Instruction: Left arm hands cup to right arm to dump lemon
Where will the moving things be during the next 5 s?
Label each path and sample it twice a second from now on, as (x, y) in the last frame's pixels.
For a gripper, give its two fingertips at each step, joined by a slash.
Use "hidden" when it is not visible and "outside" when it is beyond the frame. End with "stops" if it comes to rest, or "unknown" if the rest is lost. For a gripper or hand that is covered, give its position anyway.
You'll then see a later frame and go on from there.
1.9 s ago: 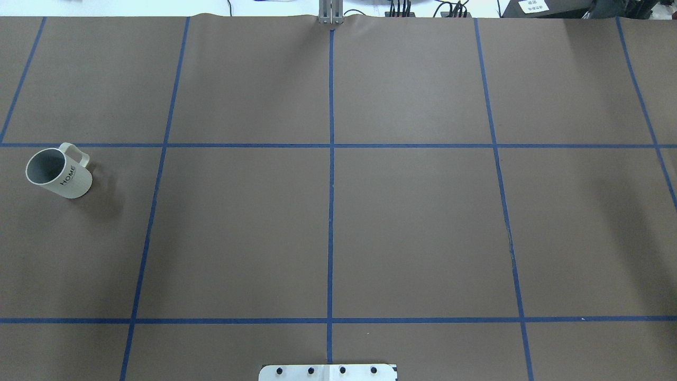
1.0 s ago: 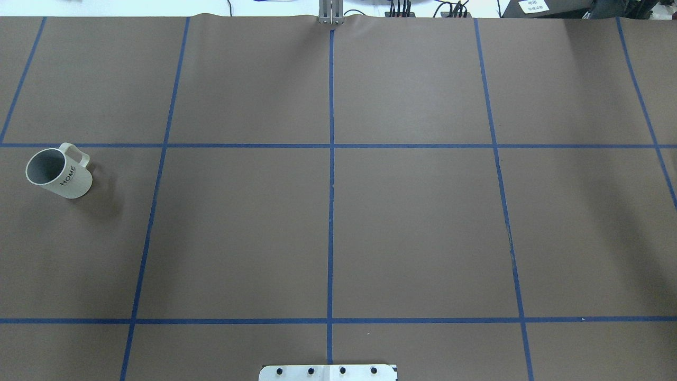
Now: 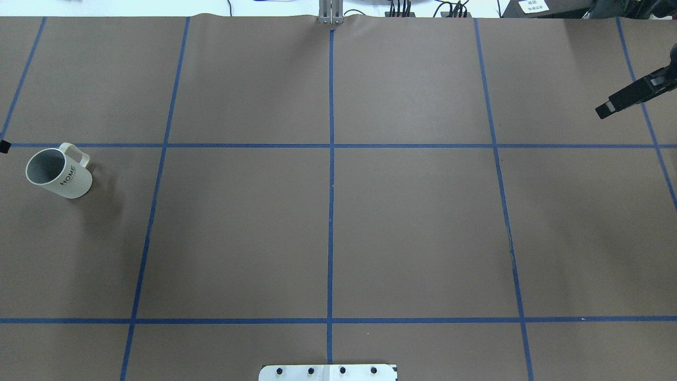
white mug: (60, 173) (60, 173) (60, 173) (61, 173) (63, 173) (93, 140) (136, 90) (224, 83) (272, 83) (292, 88) (306, 96)
robot's left gripper: outside/(7, 149) outside/(35, 153) (10, 161)/(40, 163) (25, 169)/(42, 170) (36, 171)/(37, 171) (44, 153)/(46, 152) (106, 97)/(108, 96) (198, 91)/(199, 89) (249, 91)/(250, 90) (266, 97)/(268, 96) (280, 107)/(281, 106)
robot's right gripper: (596, 116)/(628, 102) (543, 123)/(579, 109) (535, 127)/(571, 112) (533, 129)/(569, 114) (531, 123)/(567, 106) (509, 100)/(543, 82) (449, 77)/(484, 53) (384, 97)/(418, 70) (332, 120)/(365, 88) (305, 132)/(340, 100) (303, 133)/(339, 101)

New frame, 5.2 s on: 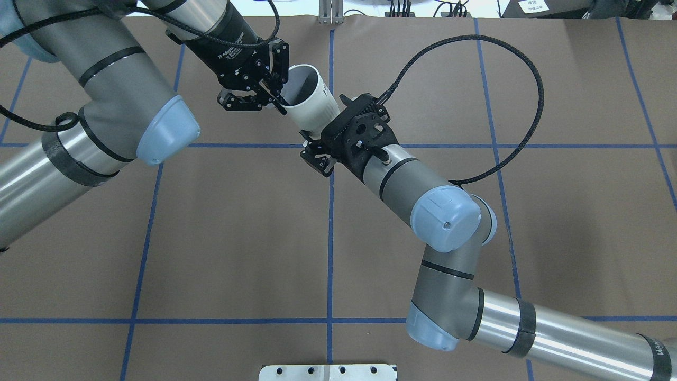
white mug: (311, 99) (320, 106) (325, 108) (331, 108) (337, 109) (376, 86) (435, 50) (517, 49) (592, 88) (660, 132) hidden
robot's left gripper: (284, 110)/(286, 109) (294, 119)/(296, 118) (300, 122)/(301, 121) (300, 122)/(306, 116) (258, 103)/(295, 66) (193, 103)/(233, 74) (98, 113)/(138, 105) (2, 104)/(40, 112) outside/(4, 122) outside outside
robot's right gripper: (303, 132)/(339, 100) (304, 132)/(340, 100) (304, 131)/(339, 100) (306, 130)/(338, 101) (319, 132)/(351, 104) (353, 114)/(386, 90) (413, 78)/(446, 58) (484, 74)/(519, 56) (569, 111)/(602, 95) (652, 141)/(674, 136) outside

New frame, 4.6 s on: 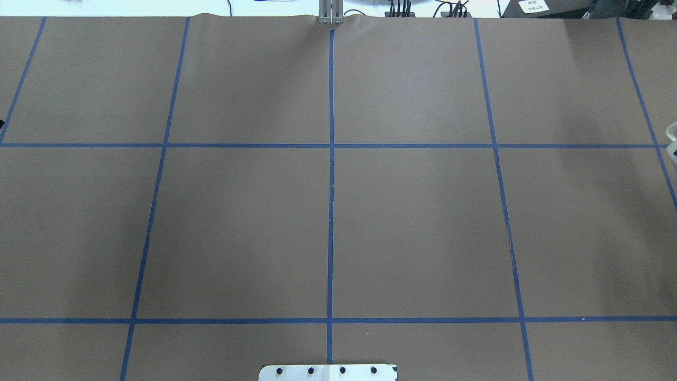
robot's right gripper: (672, 146)/outside outside outside outside outside outside outside outside outside outside outside

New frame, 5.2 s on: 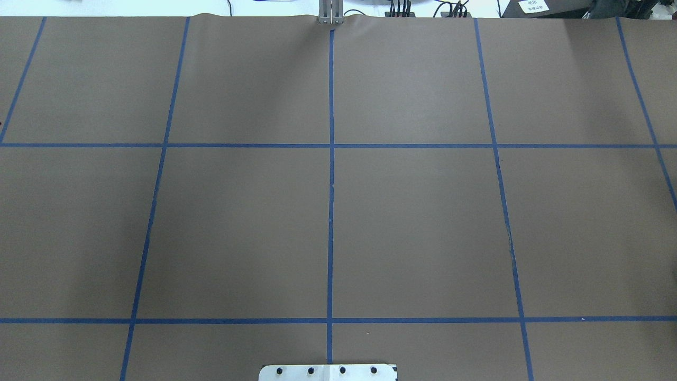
white mug: hidden (672, 116) (613, 76) (527, 47) (438, 50) (367, 57) (335, 64) (316, 73) (309, 76) (306, 79) (306, 81)
robot's left gripper: outside outside outside/(7, 126) (9, 97)/(50, 89) (95, 92)/(136, 73) (178, 88)/(221, 63) (218, 83)/(258, 55) (245, 91)/(284, 61) (261, 102)/(298, 73) (273, 98)/(296, 80) (277, 97)/(295, 83)
robot's right gripper: outside (675, 129)/outside (583, 104)/(605, 87) (496, 69)/(522, 53) (413, 77)/(443, 58) (353, 82)/(384, 61) (323, 90)/(356, 69) (305, 101)/(338, 79) (298, 103)/(332, 80) stops

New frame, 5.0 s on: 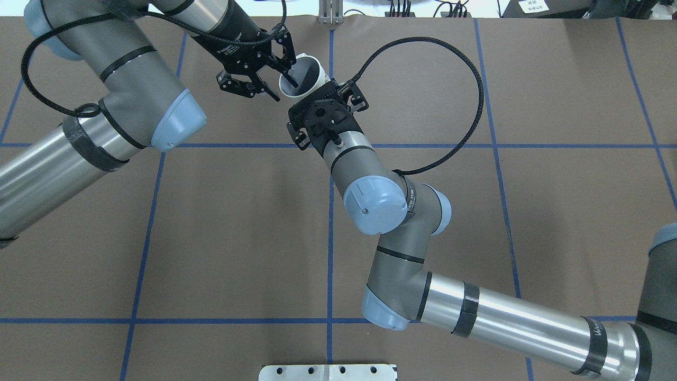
white mug: (306, 81) (306, 81) (307, 81) (310, 83) (313, 87) (307, 88) (289, 90) (238, 109) (155, 137) (91, 170) (73, 183)
robot's left gripper: (278, 97)/(295, 84) (281, 97)/(294, 87) (287, 94)/(289, 92) (287, 94)/(289, 93) (287, 94)/(289, 93) (284, 94)/(286, 93) (266, 97)/(268, 96) (218, 114)/(219, 113) (133, 140)/(135, 139) (59, 170)/(61, 170) (47, 181)/(48, 181)
robot's right gripper: (298, 107)/(331, 84) (299, 107)/(332, 85) (297, 107)/(331, 83) (301, 119)/(337, 90) (299, 123)/(339, 92) (304, 111)/(351, 80) (354, 78)/(398, 54) (430, 71)/(469, 50) (507, 68)/(544, 48) (550, 75)/(585, 52) (589, 65)/(622, 38)

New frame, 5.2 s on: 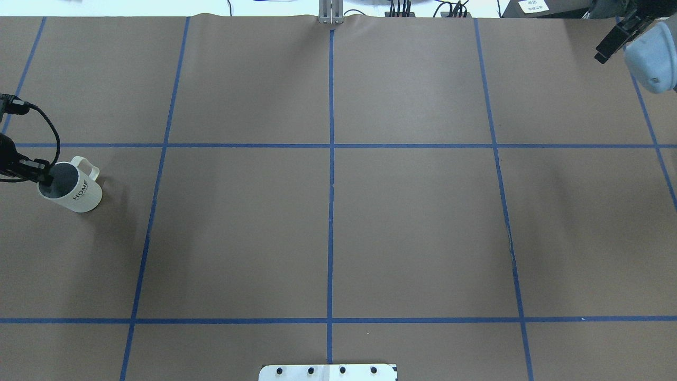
robot's left gripper: (45, 180)/(49, 181) (1, 158)/(33, 163) outside outside outside outside outside outside stops
robot's right gripper: (599, 62)/(632, 35) (641, 71)/outside outside outside outside outside outside stops

